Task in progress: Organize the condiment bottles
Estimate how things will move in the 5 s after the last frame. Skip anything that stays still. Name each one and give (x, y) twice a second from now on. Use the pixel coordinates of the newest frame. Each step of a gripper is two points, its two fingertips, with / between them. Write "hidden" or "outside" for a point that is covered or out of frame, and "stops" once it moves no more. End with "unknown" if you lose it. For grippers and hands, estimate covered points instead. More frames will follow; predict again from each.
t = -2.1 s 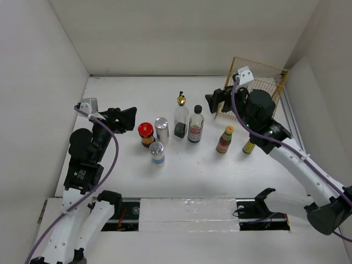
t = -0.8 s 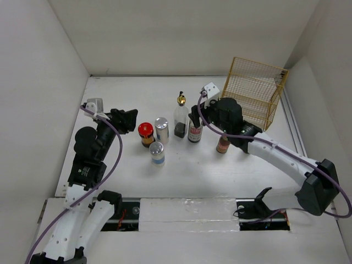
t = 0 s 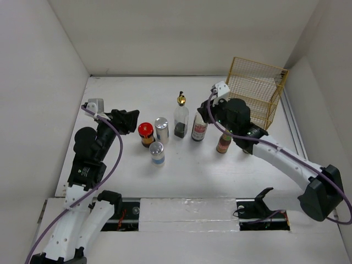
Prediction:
clear bottle with red label and black cap: (200, 124) (227, 71) (240, 61) (251, 49) (248, 56) (249, 56) (249, 57) (243, 67) (238, 80) stops
robot's right gripper: (199, 106)/(205, 103) (231, 42)/(239, 41) (245, 30)/(253, 30) (259, 13)/(268, 13) (255, 23)/(262, 23) (258, 21)/(266, 21) (260, 19)/(268, 20) (250, 36)/(257, 37) (242, 57)/(251, 58) (242, 45)/(259, 48) (193, 90)/(203, 79)

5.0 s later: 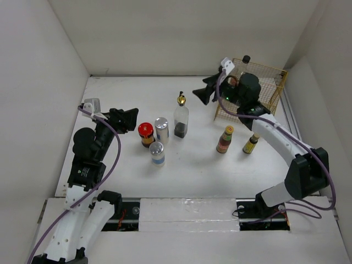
glass dispenser with gold spout: (181, 118) (181, 118) (180, 118) (182, 111) (203, 87) (236, 64) (245, 67) (243, 75) (239, 83) (238, 87) (237, 89)
robot's right gripper: (193, 90)/(203, 79) (177, 117)/(184, 103) (174, 108)/(182, 96) (171, 101)/(175, 97) (206, 51)/(213, 47) (241, 45)/(248, 45) (253, 43)/(261, 45) (250, 49)/(257, 51) (240, 65)/(247, 67) (234, 66)/(247, 70) (239, 59)/(258, 64)

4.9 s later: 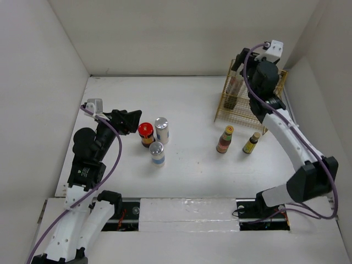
red sauce bottle with yellow cap: (224, 140) (224, 140) (226, 139) (234, 133) (255, 103) (261, 79) (261, 67) (261, 63) (254, 84) (251, 89) (251, 89)
robot's right gripper: (239, 54)/(258, 59) (226, 122)/(244, 121) (223, 129)/(236, 128) (225, 126)/(233, 125) (271, 73)/(280, 75) (273, 47)/(281, 49) (267, 42)/(275, 44) (267, 39)/(275, 41) (257, 66)/(264, 68) (256, 72)/(263, 74) (265, 56)/(277, 59)

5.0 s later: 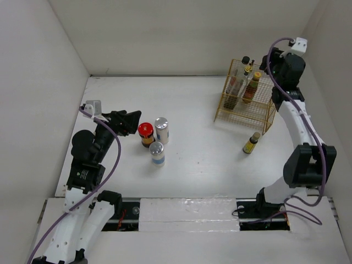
white shaker with silver lid: (162, 130) (162, 130) (162, 130) (164, 129) (189, 112) (253, 79) (277, 78) (279, 73) (273, 79) (266, 89) (263, 90)
robot's right gripper: (265, 56)/(277, 59) (190, 96)/(198, 91) (160, 132)/(170, 119) (156, 125)/(164, 117) (181, 103)/(191, 95) (263, 70)/(278, 72) (281, 61)/(295, 66) (283, 53)/(297, 57) (276, 63)/(289, 67) (266, 74)/(278, 78) (267, 68)/(281, 72)

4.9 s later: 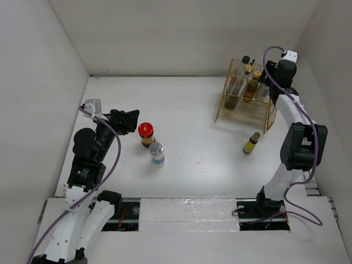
white shaker with silver lid: (157, 154) (157, 154) (157, 154) (158, 153) (184, 135) (247, 98) (256, 91) (252, 93) (249, 99) stops
robot's right gripper: (264, 73)/(277, 77) (266, 71)/(267, 72) (167, 147)/(177, 130) (152, 153)/(158, 140) (176, 116)/(186, 108) (251, 81)/(265, 82) (263, 74)/(276, 77) (252, 78)/(265, 81) (247, 84)/(262, 87) (249, 72)/(250, 72) (158, 138)/(167, 124)

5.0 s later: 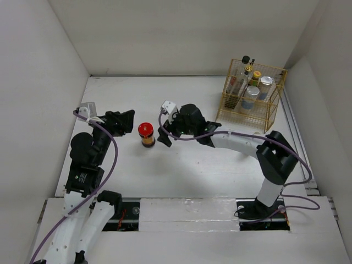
dark jar with red lid: (147, 135) (147, 135) (162, 134) (235, 97) (271, 93) (272, 90) (267, 98) (262, 102) stops
robot's right gripper: (158, 138)/(167, 124) (141, 137)/(148, 123) (157, 132)/(164, 122) (239, 79)/(256, 78) (268, 83)/(284, 86) (270, 79)/(285, 83) (266, 85)/(280, 89) (261, 90)/(275, 95) (266, 84)/(268, 85) (247, 129)/(265, 135) (254, 133)/(260, 135)

